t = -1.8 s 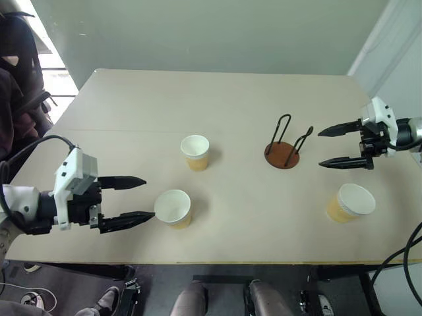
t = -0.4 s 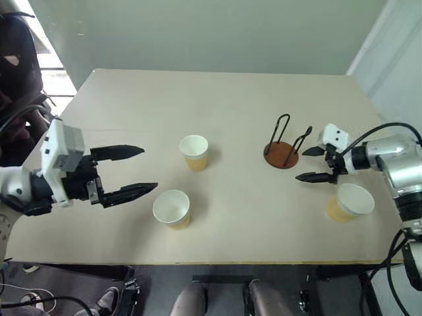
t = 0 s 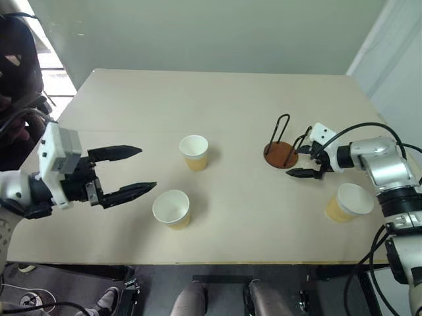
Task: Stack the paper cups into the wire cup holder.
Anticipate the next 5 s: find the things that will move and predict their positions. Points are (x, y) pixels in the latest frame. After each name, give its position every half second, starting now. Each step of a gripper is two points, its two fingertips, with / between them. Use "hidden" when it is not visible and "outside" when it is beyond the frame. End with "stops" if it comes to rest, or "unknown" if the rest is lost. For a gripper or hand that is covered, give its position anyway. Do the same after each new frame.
wire cup holder with wooden base: (285, 147) (285, 147) (282, 146) (269, 186) (259, 219) (255, 222) (254, 223) (254, 223) (256, 224) stops
left gripper: (142, 151)/(157, 183) (140, 151)/(155, 184) (140, 151)/(155, 184) (143, 151)/(157, 185) (146, 151)/(159, 184) (147, 151)/(159, 184) (148, 152)/(160, 185) (156, 152)/(165, 186) (175, 149)/(177, 186) (187, 148)/(185, 187) (188, 146)/(186, 185)
right gripper: (295, 151)/(286, 172) (292, 148)/(284, 164) (288, 155)/(286, 159) (279, 193)/(279, 197) (273, 225)/(273, 230) (269, 228)/(270, 233) (272, 222)/(280, 247) (291, 206)/(303, 242) (327, 174)/(334, 211) (350, 170)/(352, 209) (353, 186)/(355, 224)

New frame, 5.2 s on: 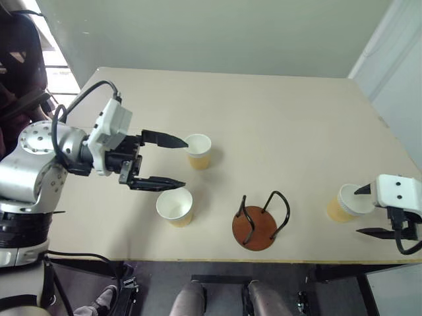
yellow and white paper cup: (350, 204) (350, 204) (347, 200) (299, 130) (280, 175) (278, 194) (277, 203) (268, 214) stops
left gripper: (189, 145)/(186, 184) (187, 147)/(184, 184) (185, 147)/(184, 184) (185, 147)/(184, 184) (187, 148)/(186, 186) (187, 149)/(185, 186) (187, 149)/(185, 186) (187, 149)/(185, 186) (184, 160)/(176, 199) (179, 178)/(160, 219) (186, 200)/(165, 238)
right gripper: (354, 193)/(356, 230) (347, 205)/(349, 228) (350, 205)/(347, 211) (320, 143)/(317, 151) (297, 182)/(293, 191) (295, 199)/(290, 209) (296, 197)/(297, 216) (290, 190)/(301, 225) (301, 155)/(309, 202) (324, 111)/(318, 157) (326, 109)/(319, 156)

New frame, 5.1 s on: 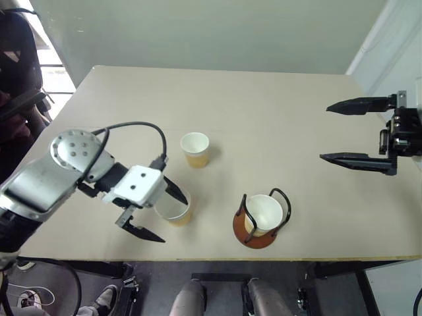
wire cup holder with wooden base: (259, 221) (259, 221) (259, 221) (259, 221) (263, 222) (267, 222) stops
yellow and white paper cup: (173, 206) (176, 196) (180, 183) (198, 169) (230, 175) (262, 182) (275, 191) (282, 199) (276, 210) stops
yellow and white paper cup: (196, 150) (196, 150) (196, 150) (196, 150) (200, 150) (205, 149) stops
left gripper: (187, 204)/(166, 242) (189, 199)/(173, 225) (189, 186)/(181, 199) (204, 169)/(202, 172) (235, 178)/(232, 181) (266, 187)/(262, 190) (278, 192)/(271, 197) (284, 193)/(272, 201) (261, 162)/(242, 186) (230, 134)/(215, 167) (219, 134)/(209, 164)
right gripper: (326, 109)/(320, 156) (327, 108)/(320, 155) (329, 107)/(321, 153) (328, 107)/(320, 153) (334, 110)/(322, 156) (340, 113)/(325, 159) (342, 114)/(326, 160) (344, 115)/(328, 161) (341, 113)/(325, 158) (336, 111)/(322, 156) (330, 113)/(318, 157)

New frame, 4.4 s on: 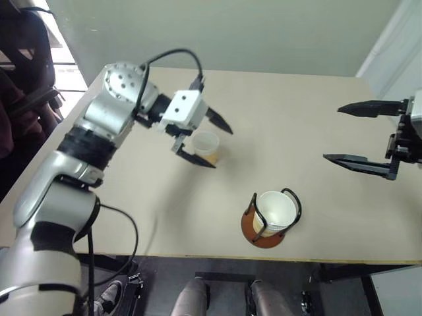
yellow and white paper cup: (206, 149) (206, 149) (206, 149) (206, 149) (210, 147) (258, 117) (279, 148) (276, 165) (274, 177) (277, 178) (288, 194)
left gripper: (233, 134)/(216, 167) (221, 134)/(210, 164) (210, 134)/(205, 161) (214, 141)/(210, 168) (212, 155)/(212, 159) (257, 137)/(256, 142) (273, 168)/(272, 173) (270, 183)/(267, 187) (267, 194)/(263, 197) (269, 194)/(266, 198) (290, 184)/(251, 210)
right gripper: (337, 111)/(323, 155) (331, 112)/(319, 157) (325, 114)/(315, 158) (325, 116)/(315, 159) (328, 115)/(317, 159) (334, 113)/(322, 156) (341, 110)/(326, 154) (345, 111)/(328, 155) (347, 114)/(330, 159) (351, 114)/(332, 158) (380, 121)/(362, 170)

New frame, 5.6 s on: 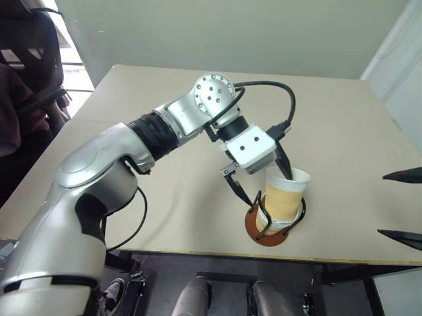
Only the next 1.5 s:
yellow and white paper cup: (286, 193) (284, 195) (280, 198) (277, 201)
left gripper: (293, 182)/(253, 207) (277, 161)/(246, 188) (256, 135)/(236, 167) (234, 108)/(226, 146)
right gripper: (382, 178)/(377, 230) (374, 166)/(370, 216) (364, 156)/(361, 204) (355, 147)/(353, 192)

